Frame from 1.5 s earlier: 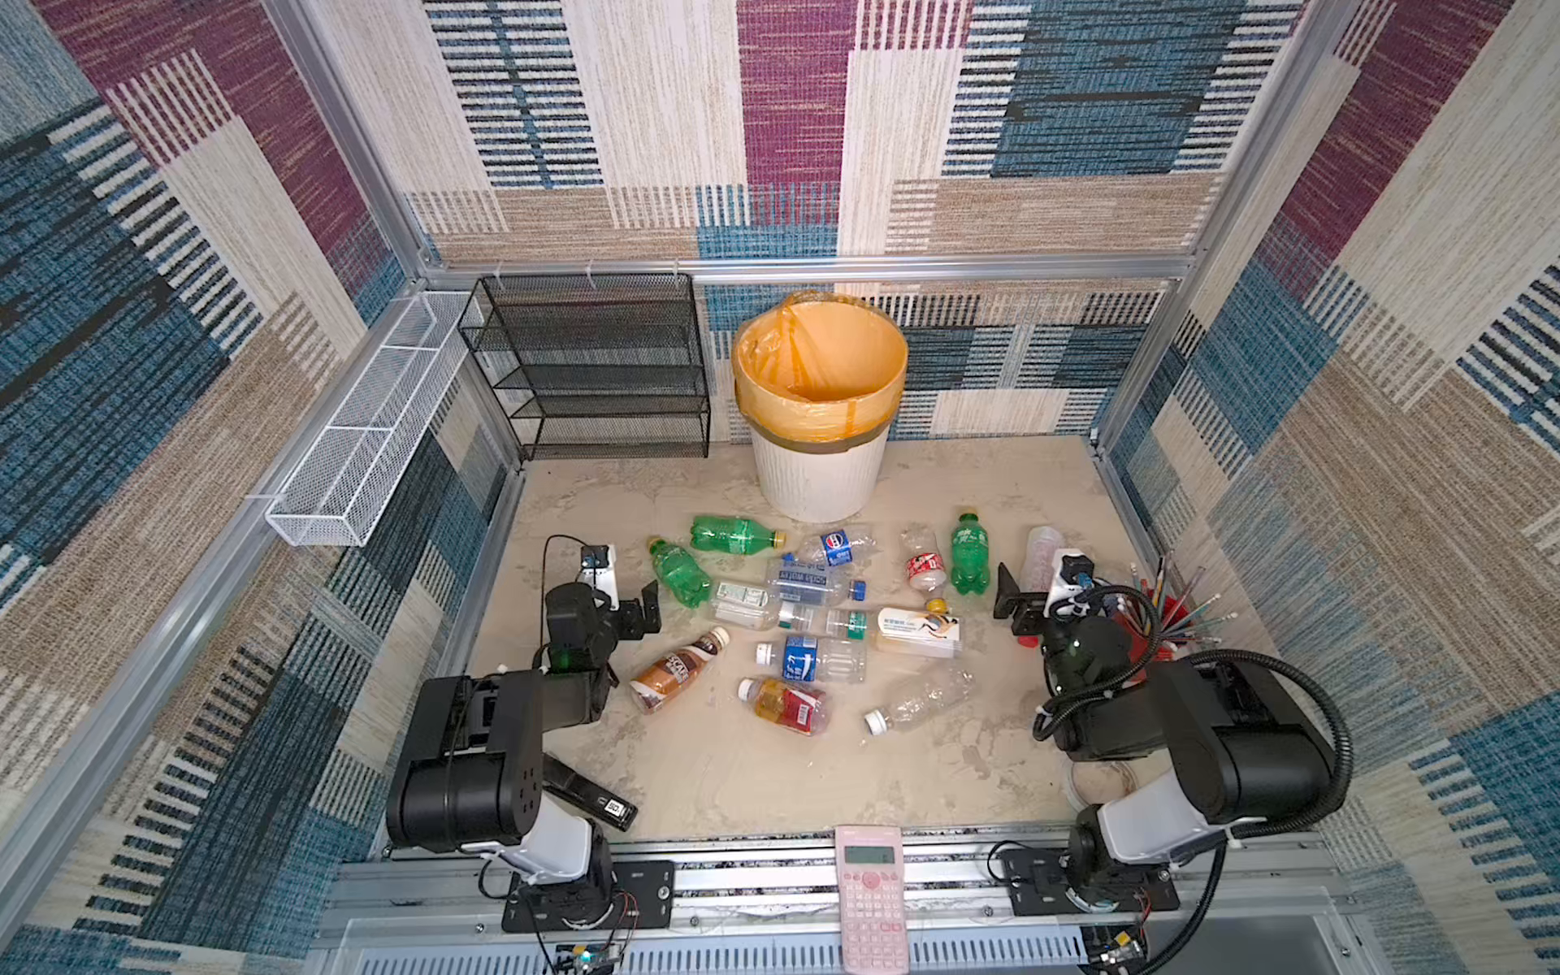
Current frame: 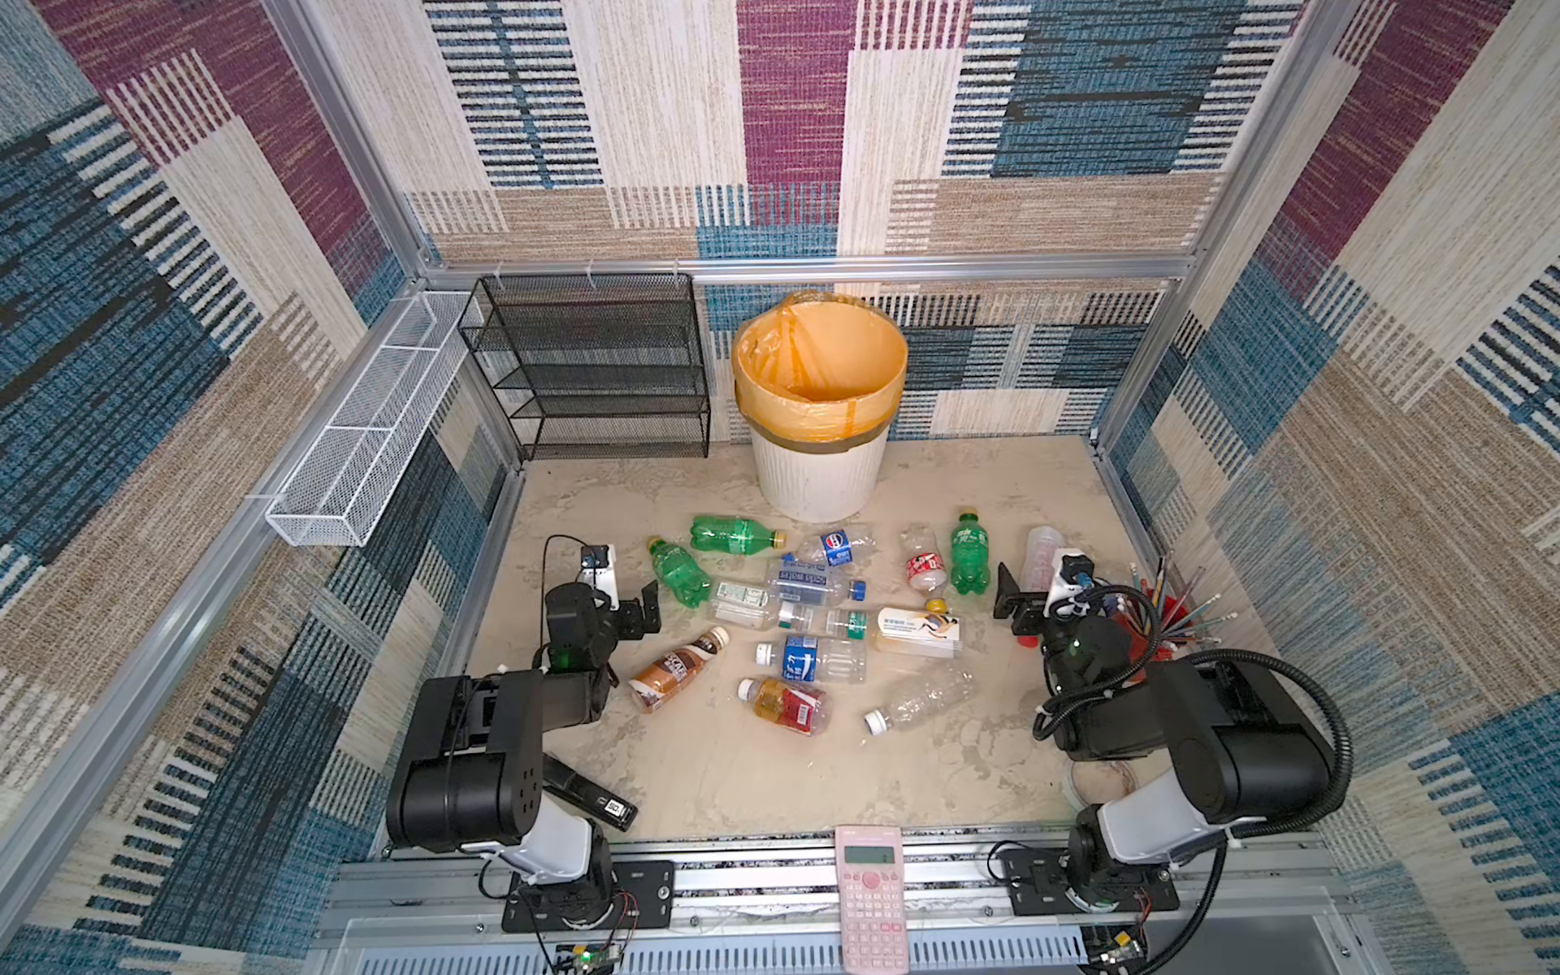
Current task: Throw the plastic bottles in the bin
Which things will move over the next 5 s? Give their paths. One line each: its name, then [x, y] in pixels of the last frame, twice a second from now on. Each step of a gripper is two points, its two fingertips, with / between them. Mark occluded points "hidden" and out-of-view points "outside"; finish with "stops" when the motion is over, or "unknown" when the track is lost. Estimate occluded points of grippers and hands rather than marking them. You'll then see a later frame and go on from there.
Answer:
white bottle with red cap: [1038, 580] [1038, 580] [1038, 580] [1036, 580] [1031, 580] [1018, 525] [990, 386] [947, 294] [843, 385] hidden hidden
left gripper: [602, 580]/[656, 583] [593, 561]/[644, 568] [584, 542]/[631, 554] [585, 546]/[631, 560] [594, 567]/[639, 580] [604, 577]/[648, 588] [614, 568]/[659, 577] [620, 561]/[667, 567] [614, 561]/[663, 563] [619, 561]/[668, 568] [653, 600]/[697, 617]
right gripper: [1002, 563]/[1055, 563] [1005, 546]/[1050, 535] [1008, 529]/[1045, 506] [1010, 532]/[1046, 516] [1011, 548]/[1050, 552] [1001, 504]/[1044, 521] [974, 369]/[1020, 391] [939, 265]/[989, 286] [870, 285]/[924, 280] [963, 295]/[1021, 285] [936, 546]/[985, 546]

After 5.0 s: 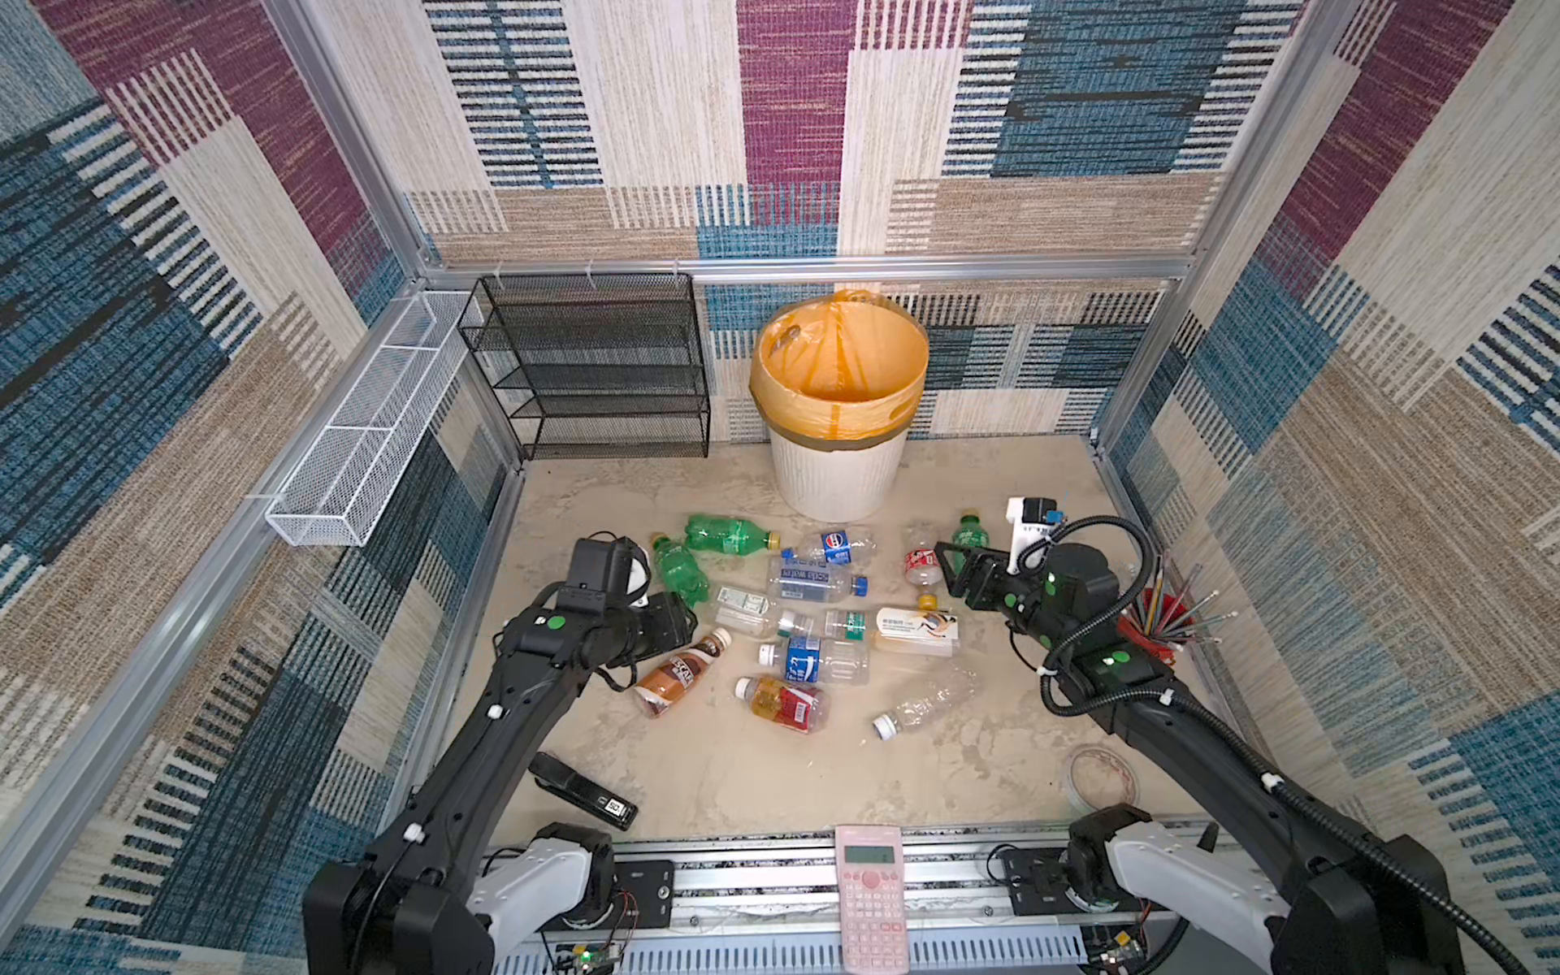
brown coffee bottle: [680, 673] [681, 675] [682, 677] [684, 668] [697, 620] [727, 553] [820, 369] hidden hidden hidden hidden
left gripper: [653, 600]/[697, 617] [658, 624]/[699, 643] [663, 648]/[701, 669] [667, 656]/[702, 677] [678, 620]/[720, 634] [709, 551]/[755, 556] [777, 287]/[845, 303] [745, 297]/[815, 333] [703, 455]/[764, 477] [685, 579]/[738, 580] [686, 589]/[737, 591]
right gripper: [936, 546]/[985, 546] [934, 570]/[983, 570] [932, 595]/[981, 595] [934, 608]/[982, 608] [934, 595]/[982, 595] [937, 586]/[986, 588] [950, 575]/[999, 578] [948, 579]/[995, 580] [945, 580]/[985, 572] [945, 571]/[981, 559] [948, 555]/[989, 555]

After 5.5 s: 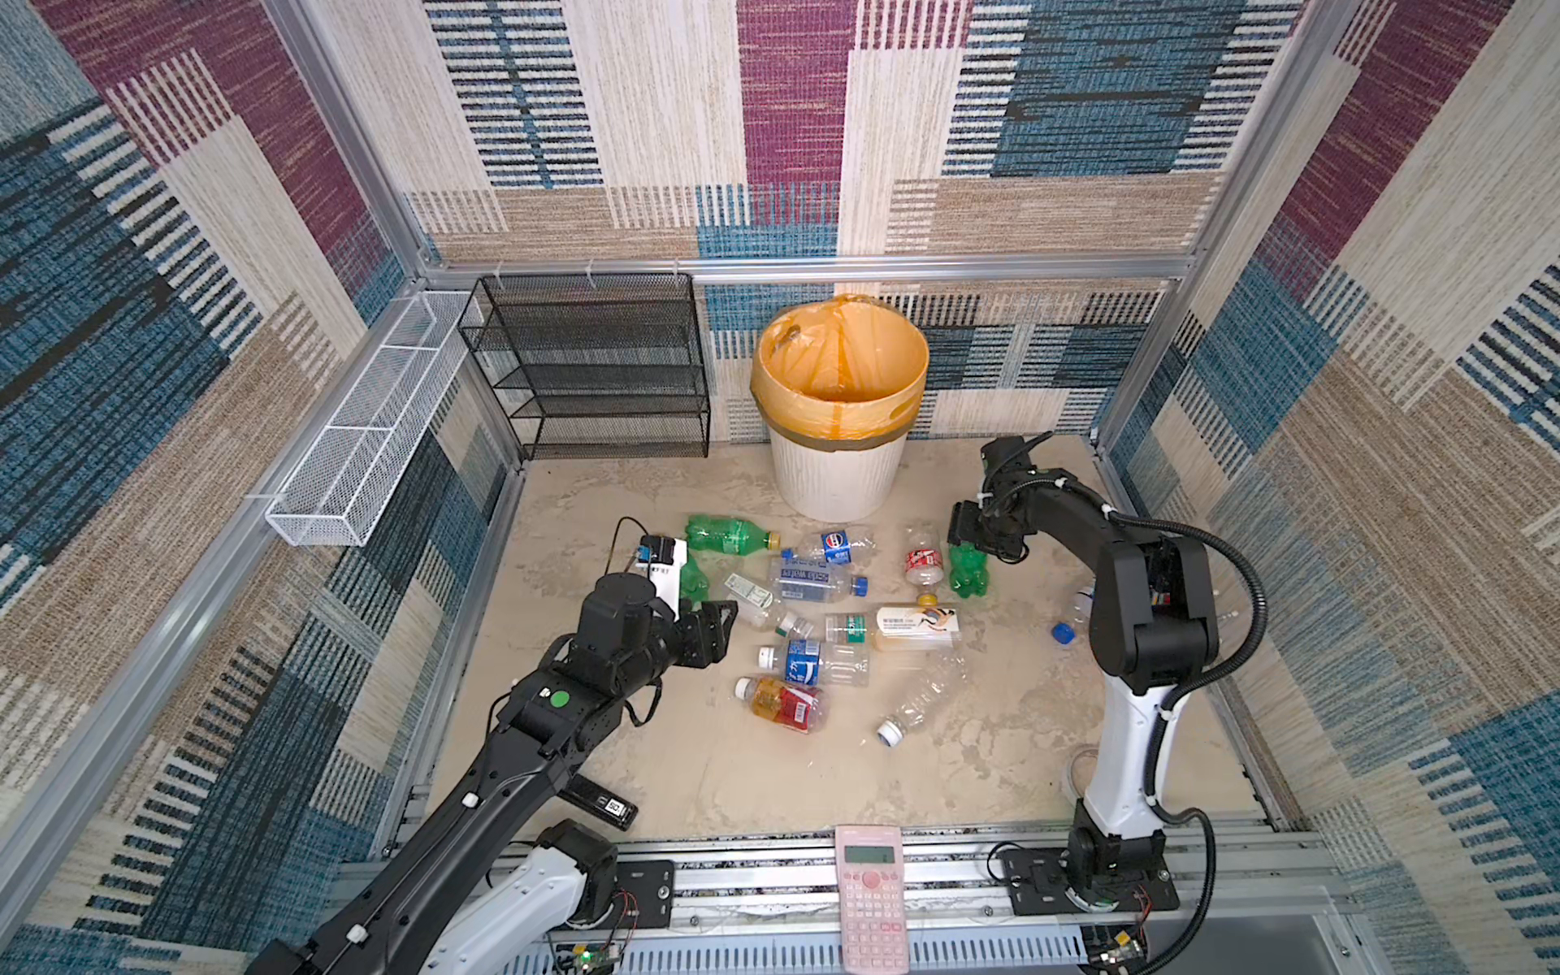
green bottle with yellow cap: [970, 553] [970, 557] [979, 558] [990, 560] [1012, 549] hidden hidden hidden hidden hidden hidden
right gripper: [951, 539]/[997, 551] [951, 542]/[995, 553] [960, 542]/[1002, 551] [973, 547]/[1016, 553] [996, 537]/[1044, 540] [987, 382]/[1047, 377] [969, 192]/[1042, 179] [947, 378]/[1006, 372] [938, 569]/[982, 567] [945, 615]/[987, 610] [945, 619]/[986, 612]

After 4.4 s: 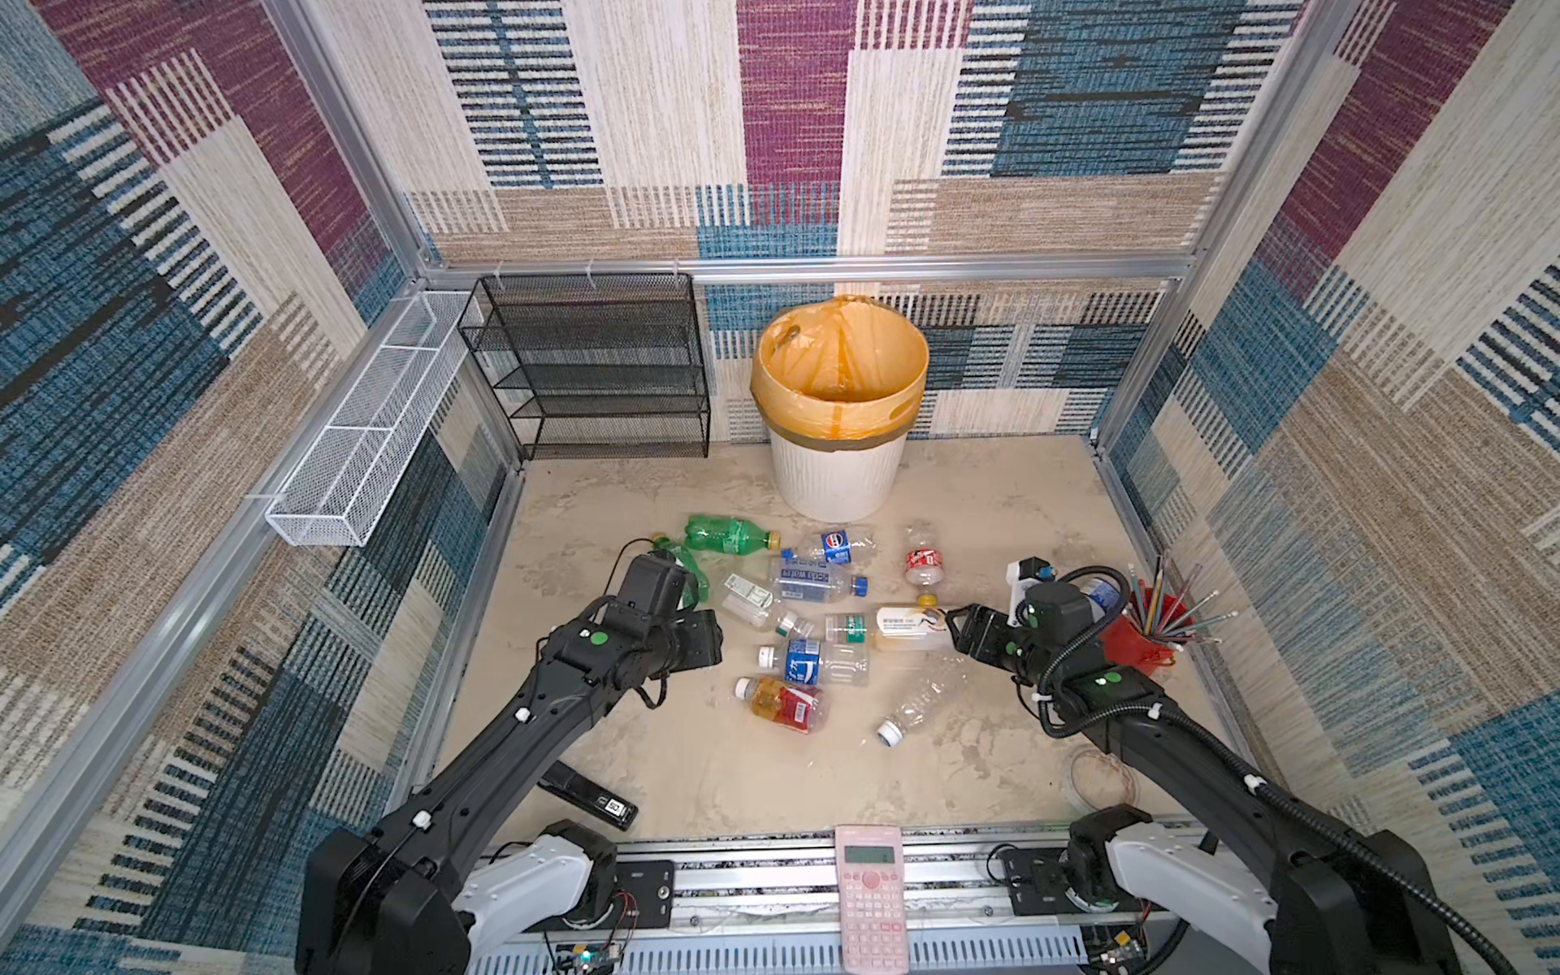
left gripper: [678, 614]/[721, 629] [664, 609]/[709, 603] [651, 604]/[697, 578] [648, 600]/[692, 568] [651, 597]/[692, 568] [653, 595]/[692, 568] [645, 593]/[686, 570] [643, 592]/[683, 570] [655, 598]/[696, 583] [669, 604]/[713, 599] [691, 581]/[738, 581]

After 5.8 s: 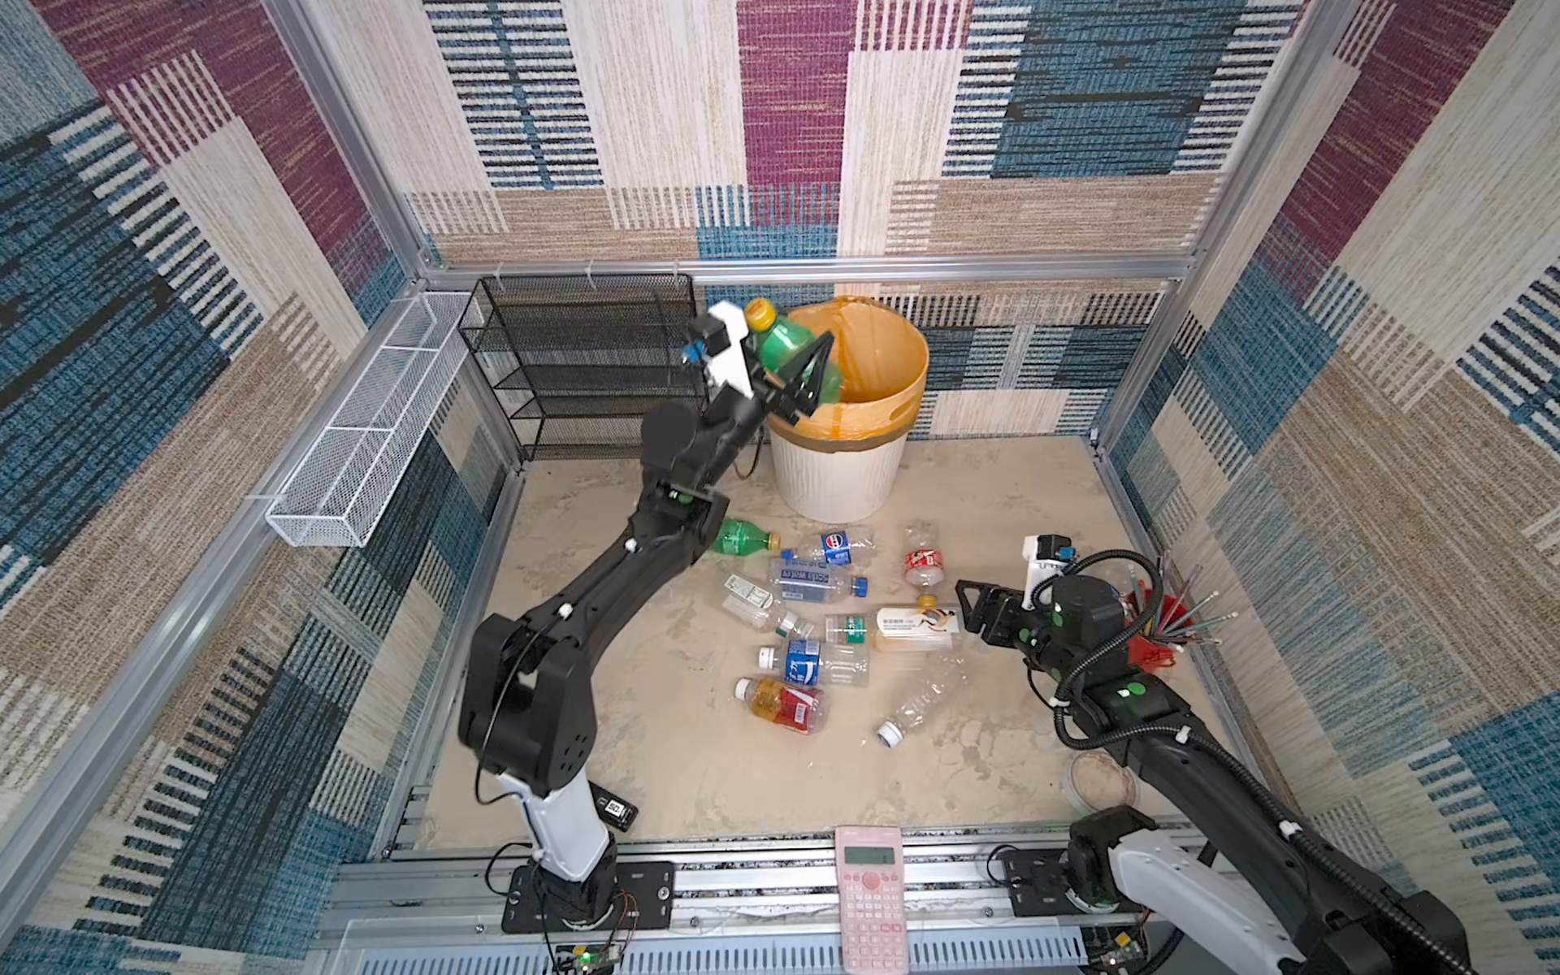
clear bottle with blue cap and label: [1092, 607] hidden [1092, 607] [1092, 607] [1092, 607] [1092, 607] [1092, 607] [1089, 601] [1085, 596] [1050, 596] [1007, 597]
left gripper: [778, 351]/[831, 334] [770, 298]/[832, 314] [716, 460]/[774, 467] [691, 573]/[742, 574] [685, 592]/[734, 594] stops
right gripper: [958, 583]/[1004, 587] [963, 580]/[1010, 583] [961, 596]/[1003, 592] [966, 590]/[1002, 581] [981, 576]/[1015, 571] [1004, 577]/[1043, 584] [1026, 578]/[1070, 597] [1037, 581]/[1080, 599] [1048, 584]/[1090, 602] [1023, 588]/[1064, 599] [990, 592]/[1029, 595]

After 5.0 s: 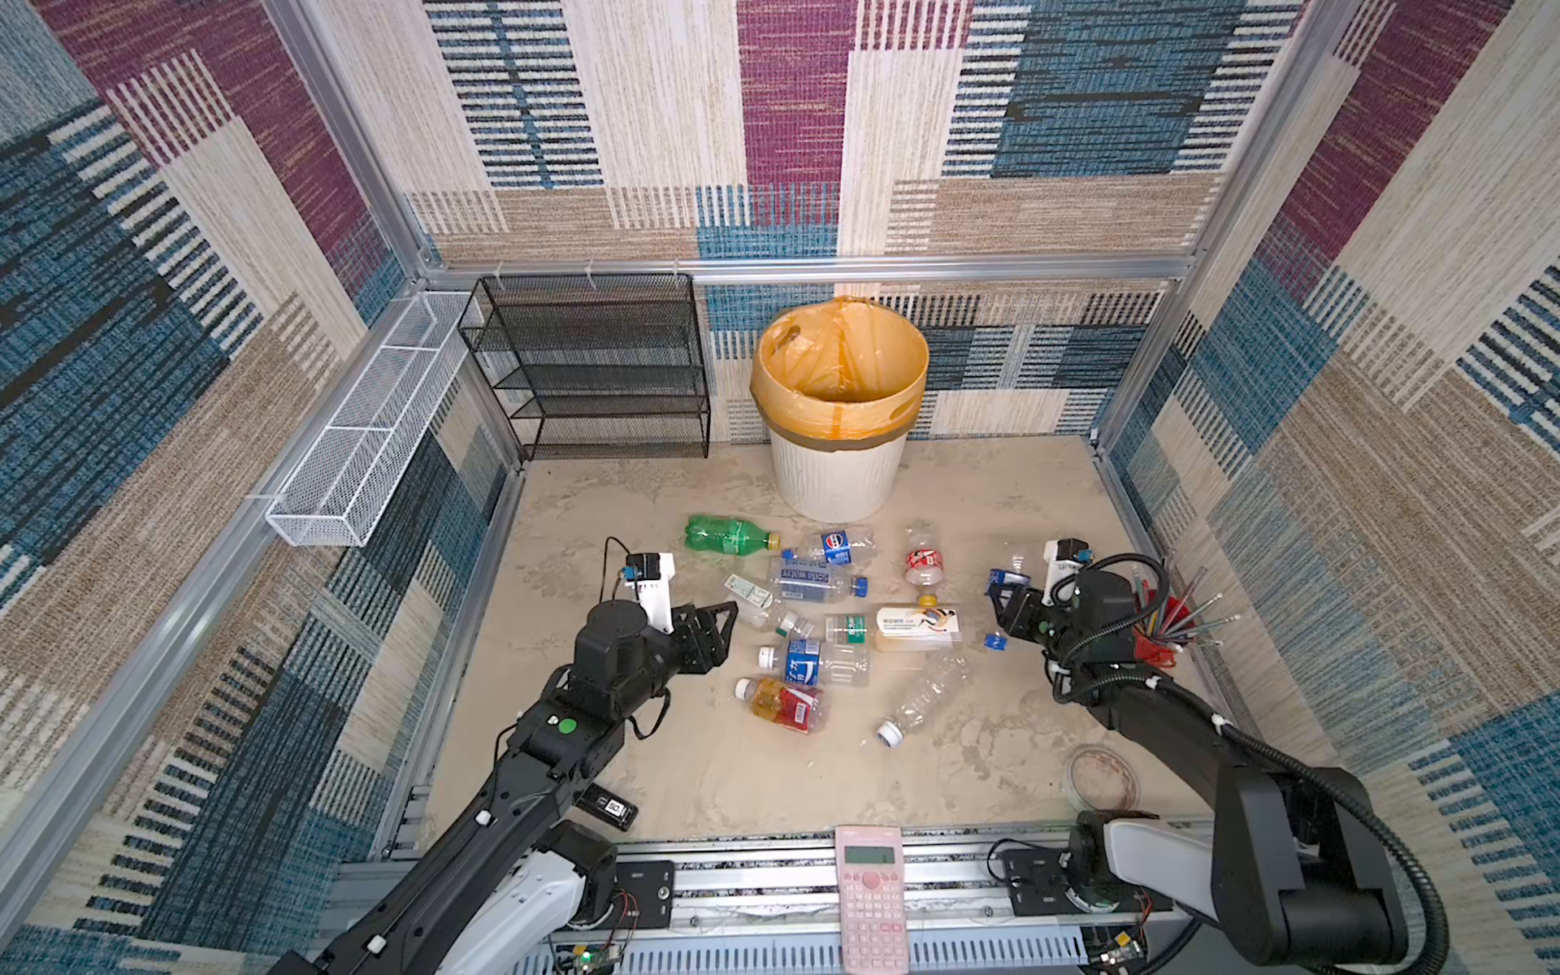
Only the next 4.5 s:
clear bottle with blue cap and label: [1007, 597] [1019, 580] [1013, 511] [991, 411] [919, 232] hidden hidden hidden hidden hidden
left gripper: [685, 604]/[736, 604] [682, 597]/[734, 597] [681, 588]/[732, 588] [677, 579]/[728, 579] [663, 576]/[717, 574] [665, 583]/[718, 582] [678, 599]/[727, 601] [690, 615]/[734, 623] [712, 642]/[749, 664] [736, 670]/[762, 702]
right gripper: [990, 592]/[1029, 595] [999, 587]/[1043, 590] [993, 520]/[1039, 522] [969, 420]/[1018, 422] [887, 252]/[939, 248] [868, 330]/[921, 323] [919, 466]/[970, 462] [960, 583]/[1008, 582] [959, 607]/[1005, 608] [959, 609]/[1006, 611]

